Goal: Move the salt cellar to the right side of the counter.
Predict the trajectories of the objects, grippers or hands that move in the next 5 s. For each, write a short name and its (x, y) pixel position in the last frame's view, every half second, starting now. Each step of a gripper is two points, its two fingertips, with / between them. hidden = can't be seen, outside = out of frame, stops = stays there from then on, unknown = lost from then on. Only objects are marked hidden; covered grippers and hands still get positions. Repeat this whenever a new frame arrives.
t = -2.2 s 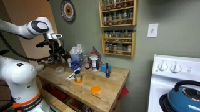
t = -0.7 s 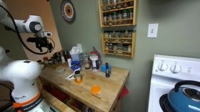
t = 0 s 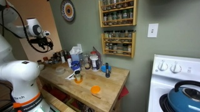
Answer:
gripper: (52, 49)/(45, 49) (58, 50)/(52, 50) (58, 51)/(53, 51) (56, 52)/(52, 52) (59, 52)/(55, 52) (59, 52)/(56, 51) (58, 51)/(55, 50) (58, 51)/(55, 50) (62, 53)/(59, 52) (64, 53)/(60, 53) (65, 53)/(61, 53)

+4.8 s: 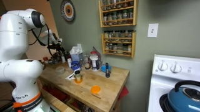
white salt cellar with metal top: (63, 58) (63, 58) (63, 57) (63, 54) (64, 52) (66, 49) (67, 49) (68, 51) (70, 54) (70, 55) (73, 57)
gripper: (65, 54)/(61, 53) (64, 54)/(61, 53) (64, 54)/(61, 53) (63, 49)/(61, 48) (63, 49)/(61, 48) (66, 43)/(65, 42) (67, 43)/(68, 42) (68, 44)/(68, 43) (69, 48)/(70, 47) (70, 49)/(70, 48) (72, 50)/(73, 49)

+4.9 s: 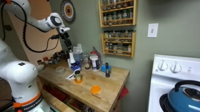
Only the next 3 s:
white salt cellar with metal top: (72, 56) (79, 59) (84, 63) (88, 67) (93, 71) (97, 71) (99, 71)
gripper: (71, 50)/(72, 49) (79, 53)/(80, 51) (81, 54)/(81, 52) (89, 60)/(90, 57) (92, 64)/(93, 61) (96, 65)/(97, 62) (99, 65)/(100, 61)

